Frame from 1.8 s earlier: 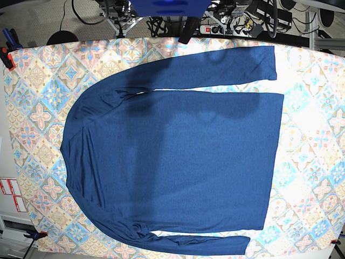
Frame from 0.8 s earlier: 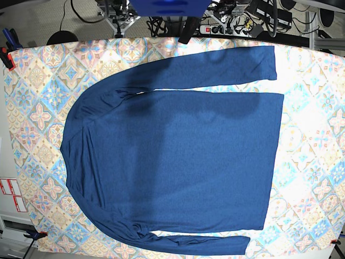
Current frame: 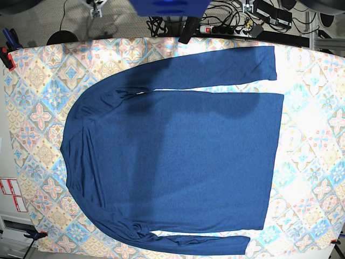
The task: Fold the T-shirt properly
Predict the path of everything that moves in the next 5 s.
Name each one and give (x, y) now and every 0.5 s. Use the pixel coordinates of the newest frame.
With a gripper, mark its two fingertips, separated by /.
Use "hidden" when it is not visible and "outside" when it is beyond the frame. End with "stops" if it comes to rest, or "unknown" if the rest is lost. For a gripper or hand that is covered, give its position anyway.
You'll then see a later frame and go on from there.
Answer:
robot's left gripper: outside outside (247, 6)/(247, 6) (246, 34)/(246, 34) (274, 50)/(266, 56) (285, 47)/(279, 55) (269, 49)/(263, 56) (270, 44)/(264, 52) (276, 42)/(270, 50) (280, 49)/(274, 57) (259, 51)/(254, 55)
robot's right gripper: outside outside (54, 10)/(54, 10) (76, 41)/(76, 41) (86, 44)/(86, 44) (86, 47)/(86, 47) (87, 49)/(87, 49) (87, 49)/(86, 49) (88, 49)/(88, 49) stops

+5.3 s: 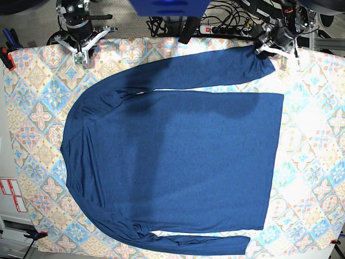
blue long-sleeved T-shirt: (173, 153) (173, 152) (173, 152) (173, 152) (173, 152) (171, 154) (169, 159) (168, 162) stops
robot's left gripper: (250, 50)/(247, 51) (260, 50)/(260, 50) (262, 50)/(261, 50) (262, 50)/(261, 50) (262, 50)/(261, 50) (271, 58)/(271, 58) (287, 99)/(286, 99) (279, 110)/(279, 110) (271, 96)/(262, 102) (272, 87)/(262, 92) (268, 97)/(262, 102)
robot's right gripper: (90, 51)/(90, 51) (100, 67)/(99, 67) (100, 97)/(91, 93) (99, 94)/(92, 87) (99, 97)/(95, 94) (82, 89)/(82, 88) (82, 103)/(82, 103) (92, 106)/(91, 106) stops

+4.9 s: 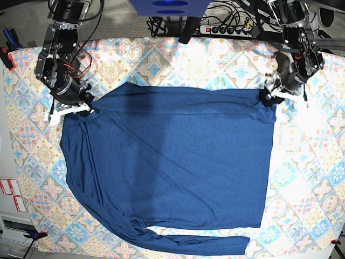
blue long-sleeved T-shirt: (168, 162) (168, 161) (169, 149) (170, 157) (171, 166) stops
robot's left gripper: (270, 95)/(261, 101) (265, 87)/(264, 87) (269, 61)/(269, 61) (275, 103)/(275, 103) (276, 138)/(276, 138) (278, 127)/(270, 133) (278, 108)/(269, 114) (274, 108)/(265, 114) (270, 113)/(262, 119) (266, 116)/(265, 117) (267, 117)/(266, 118)
robot's right gripper: (92, 109)/(92, 108) (91, 110)/(91, 110) (77, 84)/(77, 83) (73, 119)/(73, 119) (82, 139)/(81, 138) (85, 145)/(82, 140) (76, 128)/(72, 123) (76, 126)/(72, 121) (76, 126)/(72, 121) (79, 122)/(74, 115) (86, 131)/(81, 122)

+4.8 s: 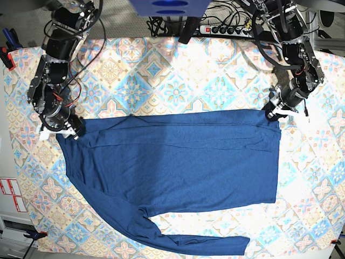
blue long-sleeved T-shirt: (171, 168) (171, 168) (171, 168) (170, 167) (167, 149) (163, 132) (162, 123) stops
robot's left gripper: (267, 117)/(266, 118) (267, 117)/(266, 118) (267, 117)/(266, 117) (266, 114)/(266, 115) (274, 101)/(273, 101) (274, 72)/(273, 73) (274, 62)/(273, 62) (275, 67)/(275, 67) (276, 61)/(270, 63) (276, 50)/(268, 53) (285, 53)/(278, 57)
robot's right gripper: (85, 131)/(80, 122) (73, 125)/(69, 116) (76, 133)/(72, 123) (71, 120)/(71, 119) (61, 100)/(61, 99) (59, 74)/(58, 74) (62, 71)/(61, 71) (62, 67)/(61, 66) (62, 68)/(60, 62) (62, 63)/(57, 55) (47, 59)/(43, 50)

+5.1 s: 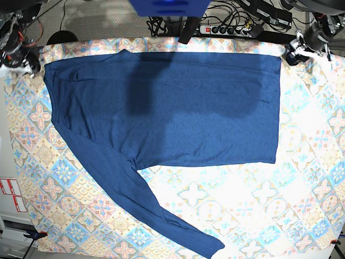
robot's left gripper: (292, 57)/(285, 61) (298, 120)/(292, 125) (282, 158)/(274, 162) (278, 150)/(270, 155) (280, 141)/(272, 146) (268, 142)/(260, 147) (267, 139)/(267, 139) (275, 135)/(274, 135) (271, 134)/(271, 134) (271, 131)/(270, 132) (271, 130)/(270, 130)
robot's right gripper: (42, 67)/(38, 59) (61, 119)/(54, 112) (75, 137)/(68, 130) (74, 139)/(67, 132) (74, 139)/(67, 131) (74, 139)/(67, 132) (78, 142)/(70, 136) (85, 144)/(75, 146) (74, 143)/(64, 144) (73, 137)/(64, 138) (80, 137)/(79, 138)

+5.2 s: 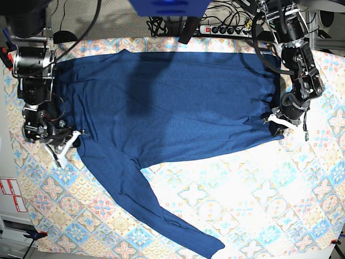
blue long-sleeved T-shirt: (160, 118) (157, 114) (154, 106) (153, 105) stops
robot's left gripper: (271, 131)/(270, 131) (272, 131)/(272, 131) (271, 116)/(270, 116) (270, 96)/(269, 96) (275, 94)/(274, 94) (263, 90)/(256, 90) (265, 88)/(255, 87) stops
robot's right gripper: (77, 137)/(77, 137) (61, 124)/(60, 124) (42, 115)/(42, 115) (47, 101)/(47, 101) (47, 96)/(47, 96) (49, 87)/(49, 87) (49, 91)/(45, 93) (70, 131)/(65, 133) (98, 140)/(92, 142) (98, 148)/(93, 150) (109, 143)/(103, 145)

